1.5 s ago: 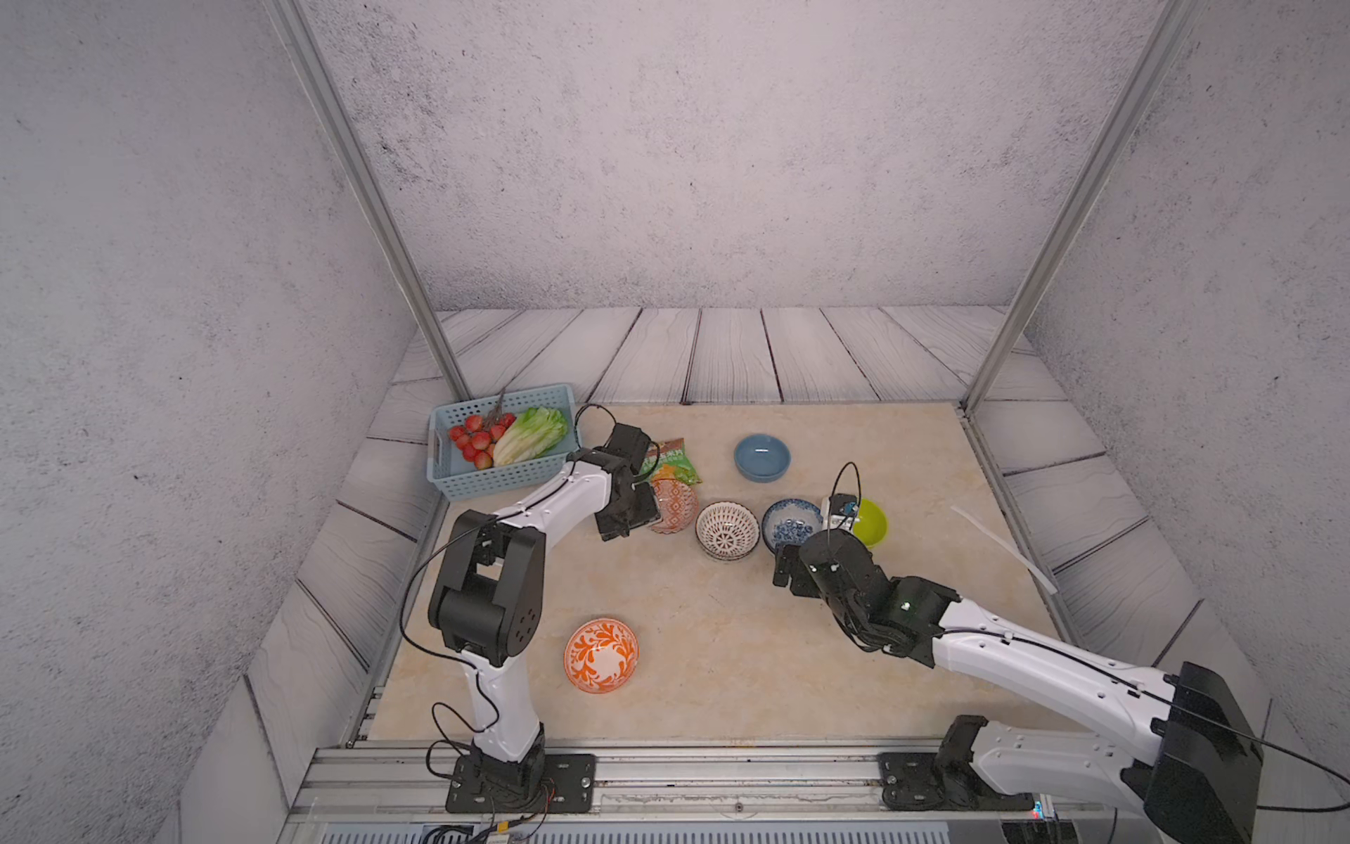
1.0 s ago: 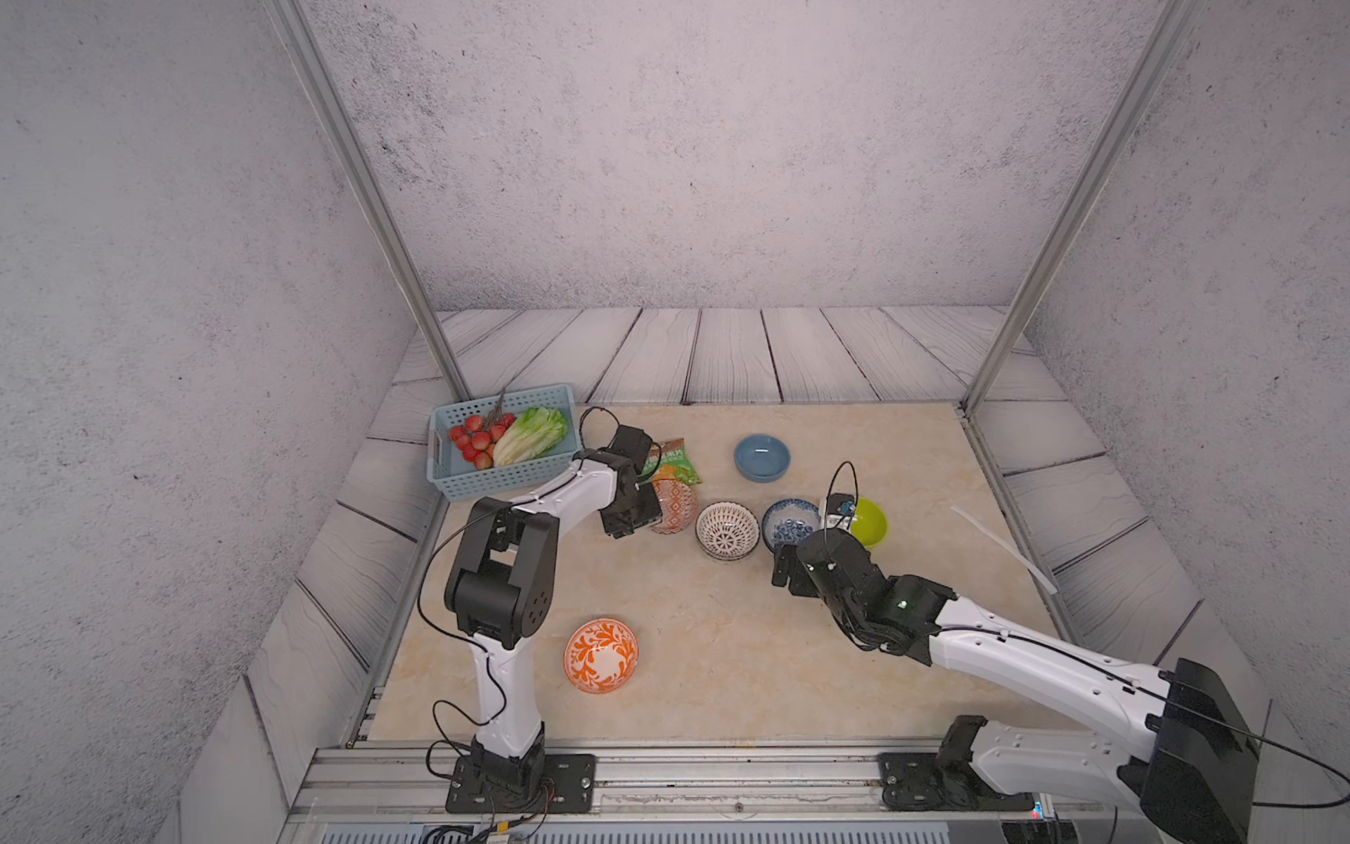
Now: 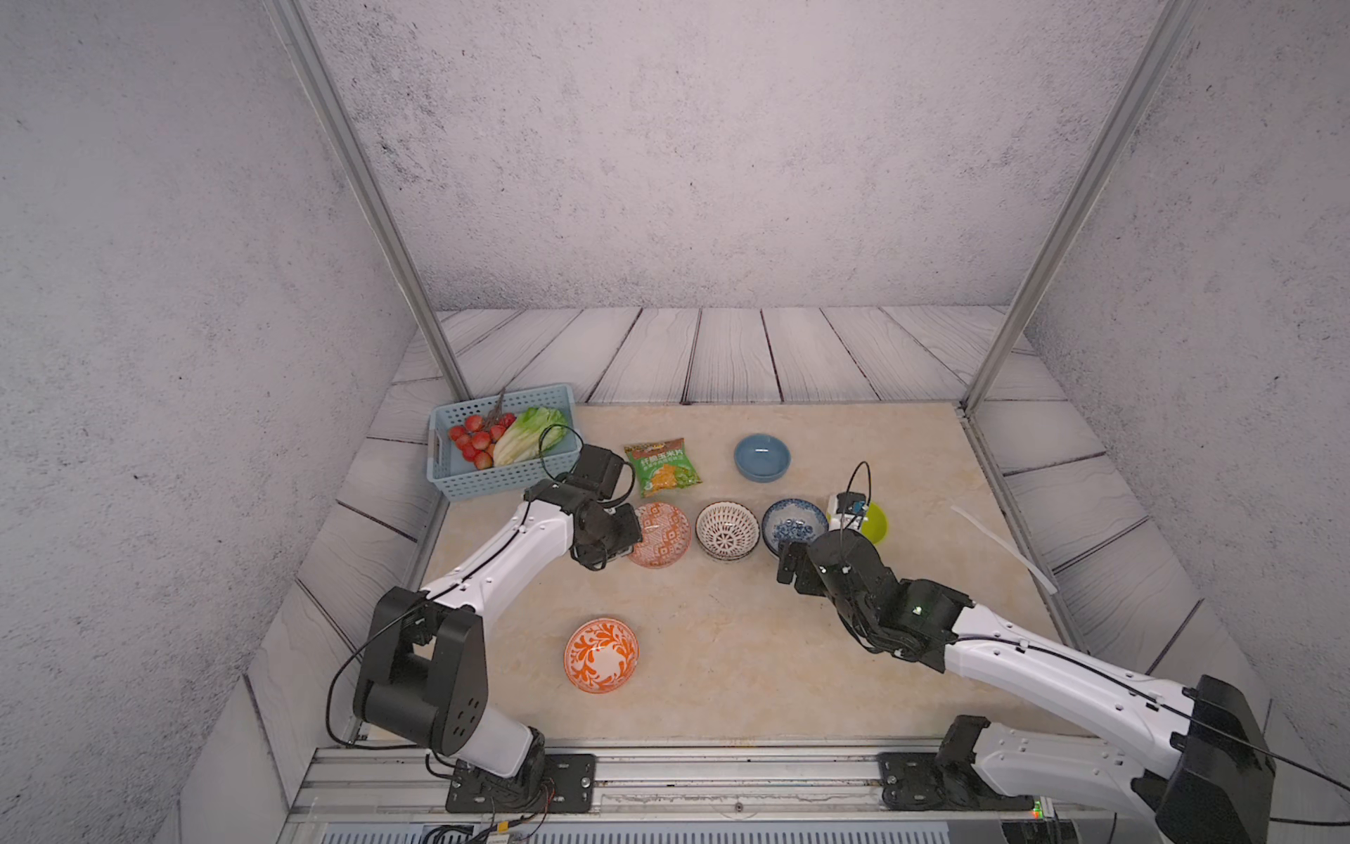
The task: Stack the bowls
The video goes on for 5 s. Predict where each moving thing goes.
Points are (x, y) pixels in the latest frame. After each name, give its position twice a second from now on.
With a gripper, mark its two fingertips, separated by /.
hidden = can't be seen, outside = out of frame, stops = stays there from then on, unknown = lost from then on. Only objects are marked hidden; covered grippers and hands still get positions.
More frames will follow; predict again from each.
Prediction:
red patterned bowl: (656, 534) (683, 565) (709, 597) stops
orange and white floral bowl: (601, 654) (601, 654) (601, 654) (601, 654) (601, 654) (601, 654) (601, 654) (605, 652) (610, 650) (617, 641) (633, 623)
robot's left gripper: (629, 548)/(632, 547) (670, 591)/(673, 590) (684, 609)/(687, 609) (687, 607)/(690, 607) (686, 607)/(699, 604) (643, 598)/(695, 588) (557, 648)/(603, 630) (544, 676)/(576, 655) (574, 667)/(588, 658) (593, 660)/(597, 658) (595, 638)/(598, 636)

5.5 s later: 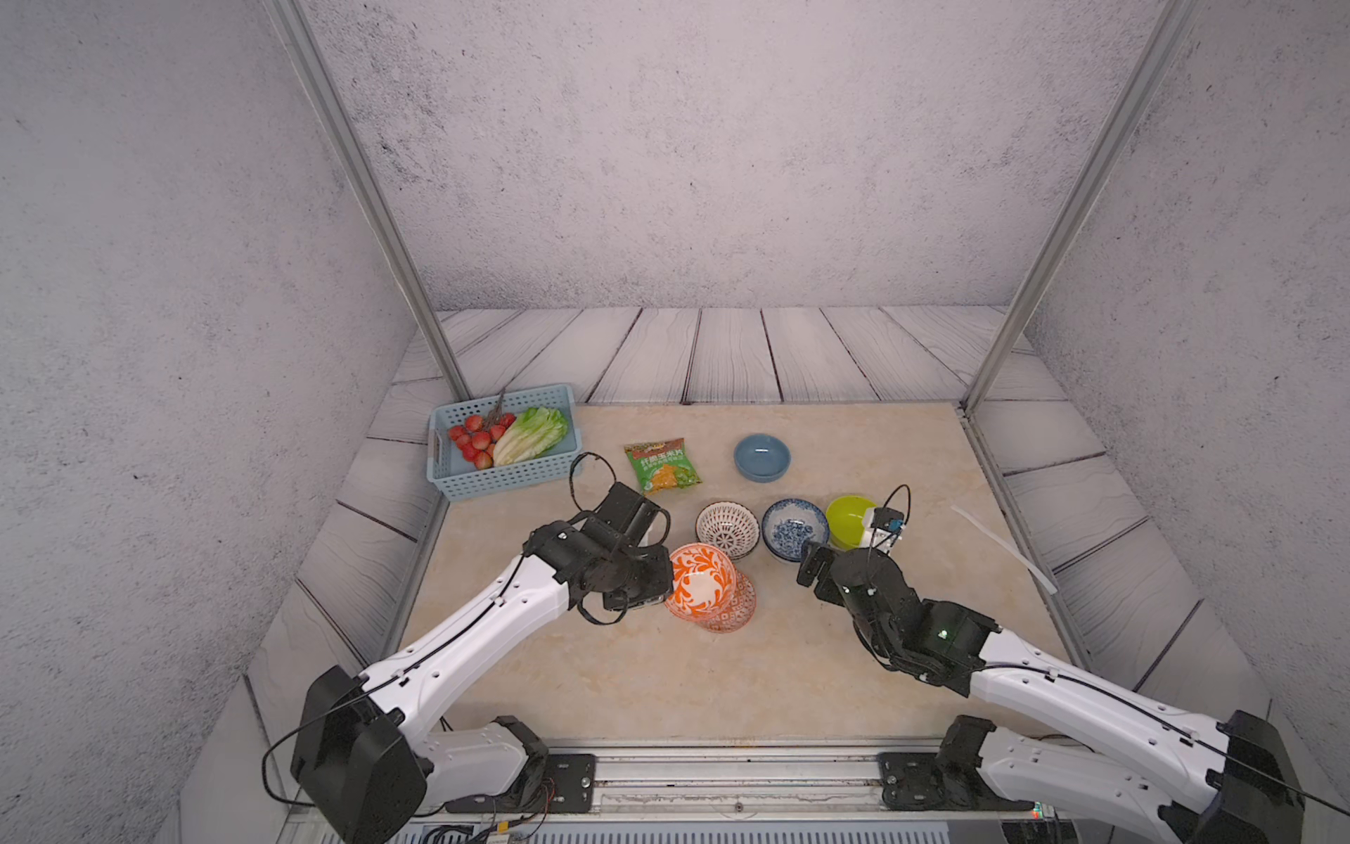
orange and white floral bowl: (698, 580) (712, 582) (719, 587) stops
robot's left gripper: (666, 591)/(670, 589) (686, 590)/(690, 589) (689, 596)/(693, 596) (691, 604)/(695, 604) (693, 601)/(696, 601) (687, 596)/(703, 593) (683, 592)/(694, 591) (686, 598)/(686, 598) (674, 589)/(685, 588) (635, 577)/(692, 572) (627, 570)/(679, 559)
robot's right gripper: (805, 543)/(858, 561) (804, 544)/(857, 561) (802, 543)/(855, 561) (802, 543)/(855, 561) (802, 543)/(855, 561) (802, 543)/(855, 561) (802, 543)/(855, 560) (803, 542)/(855, 560) (805, 543)/(858, 561) (880, 530)/(928, 562) (879, 544)/(911, 564)

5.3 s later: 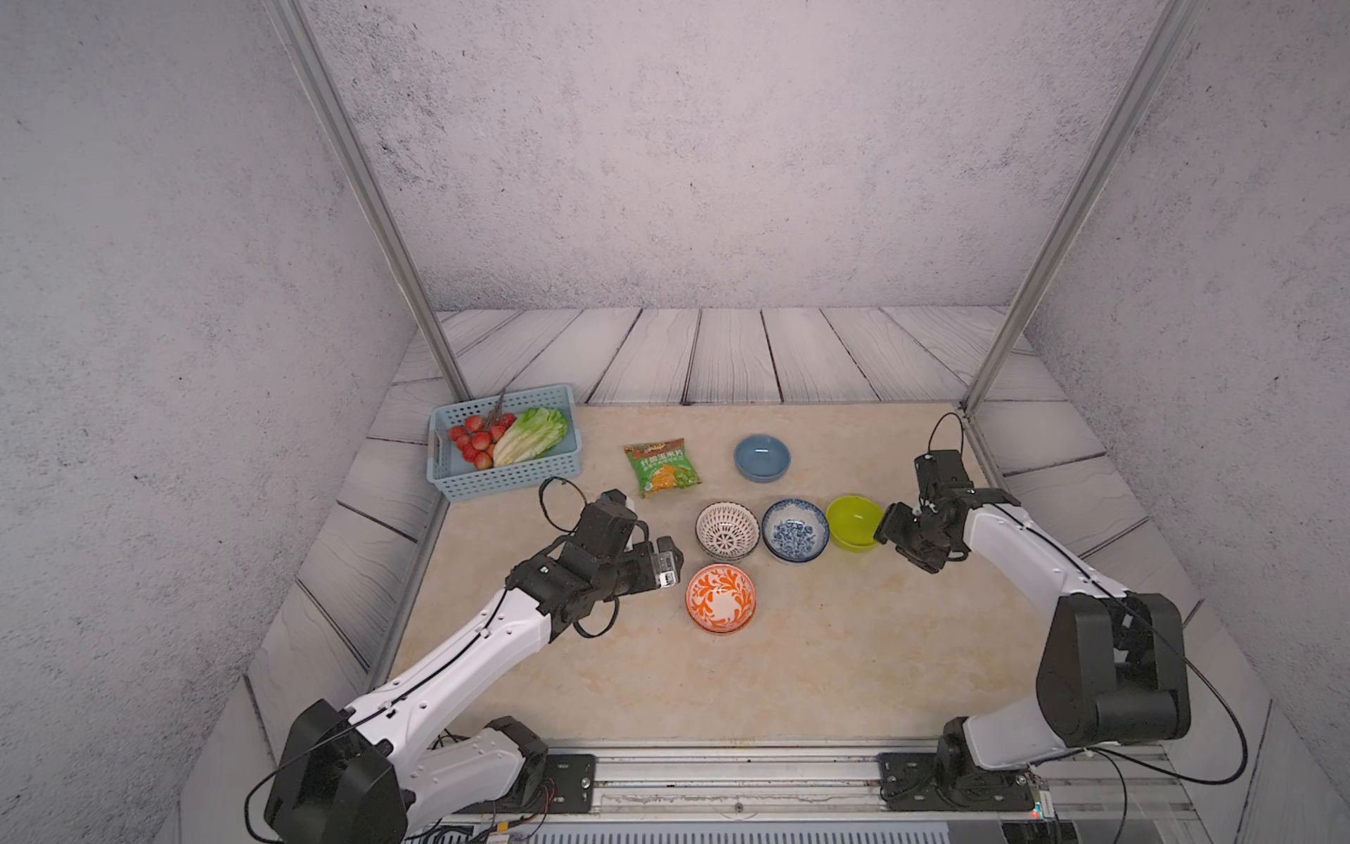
lime green bowl: (856, 521) (856, 521) (858, 536) (864, 576) (838, 606) (819, 610) (813, 606) (808, 600) stops
robot's right gripper: (876, 537)/(908, 557) (874, 538)/(892, 548) (887, 548)/(888, 549) (897, 594)/(898, 594) (869, 623)/(870, 624) (848, 621)/(849, 621) (836, 608)/(837, 609) (825, 598)/(851, 609) (833, 544)/(874, 554) (803, 468)/(842, 473) (779, 458)/(808, 464)

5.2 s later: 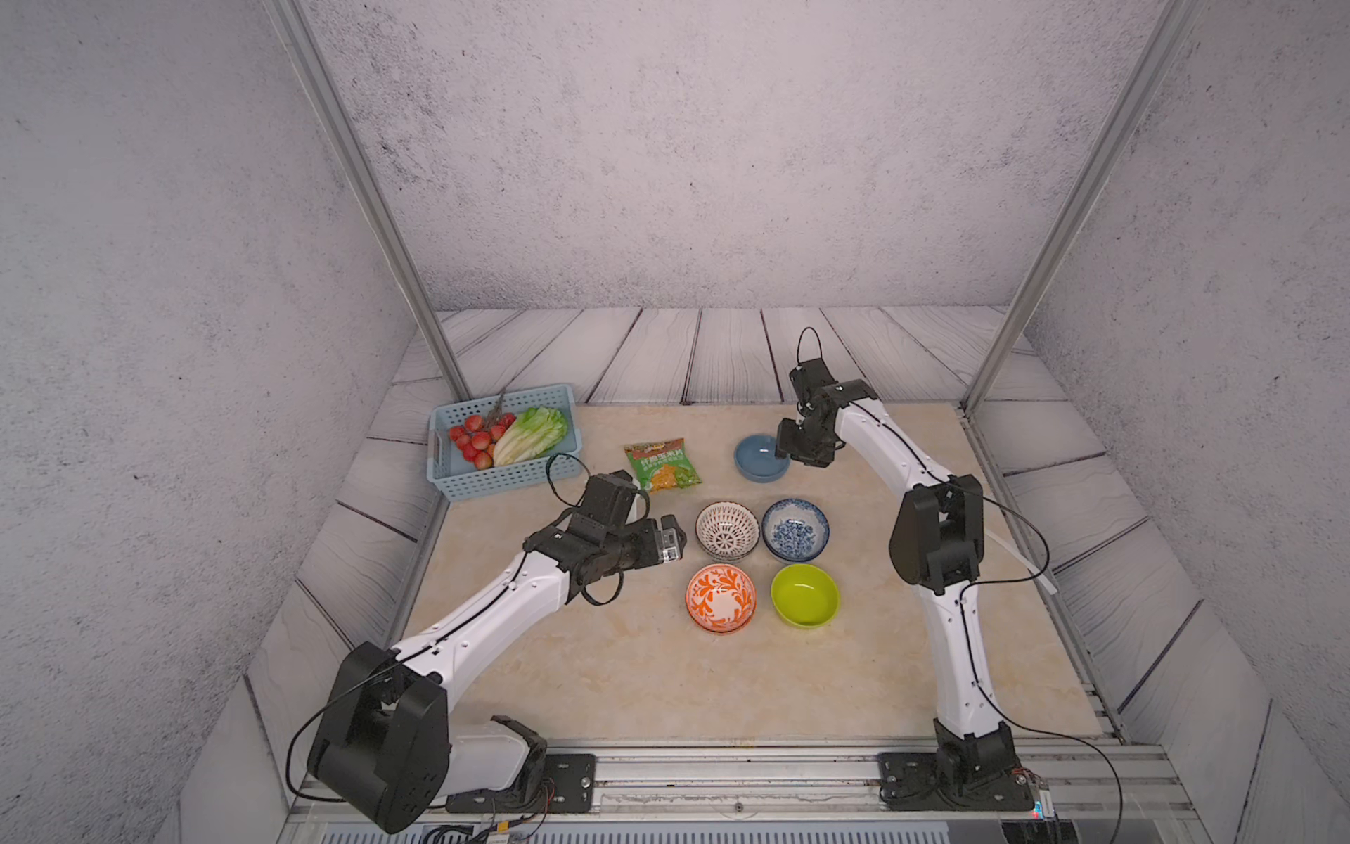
plain blue bowl: (762, 458) (762, 458) (762, 458) (762, 458) (784, 469) (812, 534) (811, 587) stops
robot's right gripper: (775, 455)/(801, 461) (773, 458)/(793, 464) (780, 462)/(786, 464) (781, 463)/(783, 463) (807, 442)/(809, 442) (848, 542)/(849, 542) (843, 585)/(845, 585) (837, 588)/(839, 588) (838, 592)/(839, 592) (836, 594)/(840, 595) (830, 580)/(863, 586)

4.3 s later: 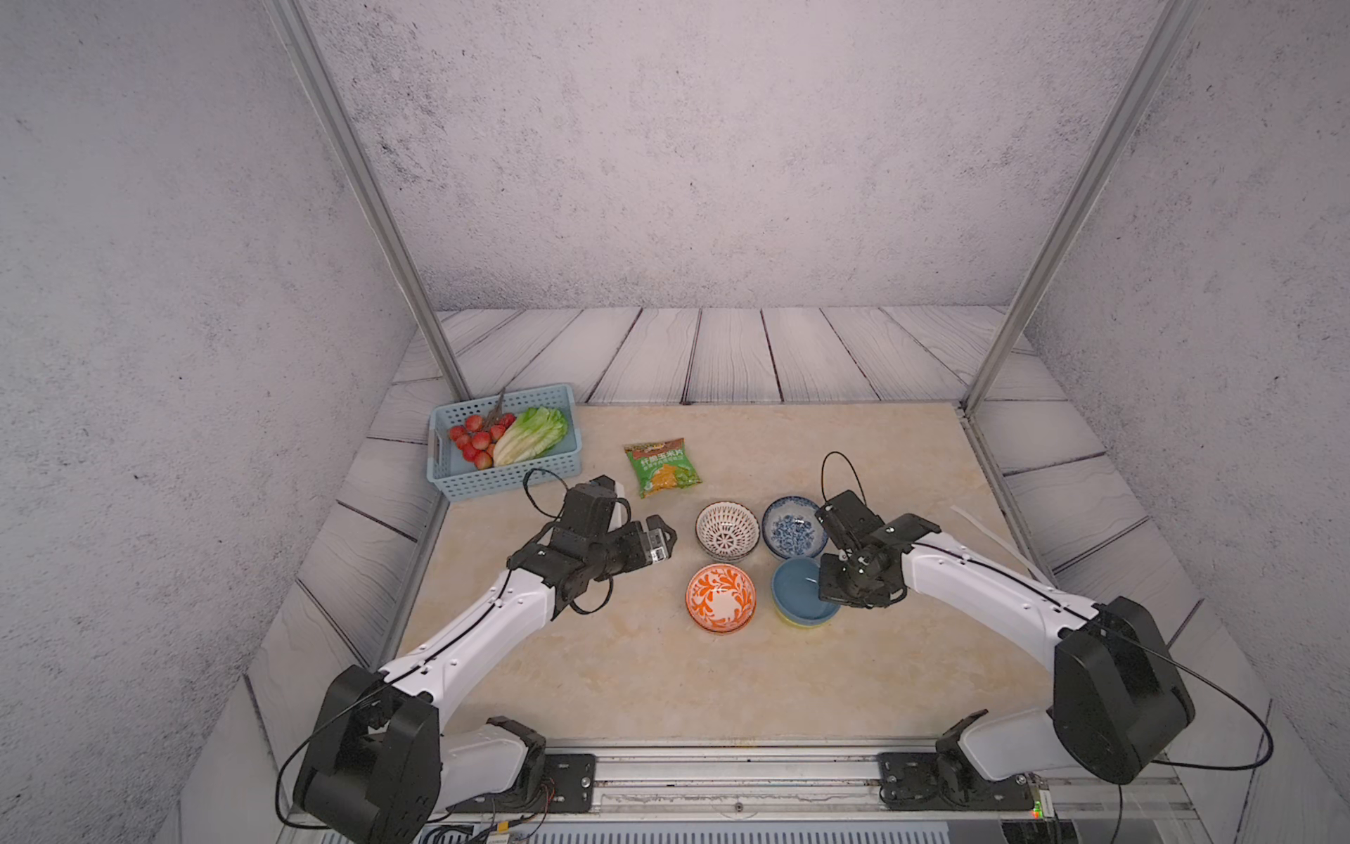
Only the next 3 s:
robot's left gripper: (629, 551)/(674, 535) (630, 551)/(674, 535) (604, 540)/(652, 523) (502, 509)/(564, 501) (509, 521)/(565, 519) stops
robot's right gripper: (837, 594)/(839, 594) (830, 588)/(853, 592) (847, 542)/(904, 552) (897, 533)/(960, 542) (909, 531)/(969, 544) (882, 511)/(937, 516) (883, 510)/(938, 515)

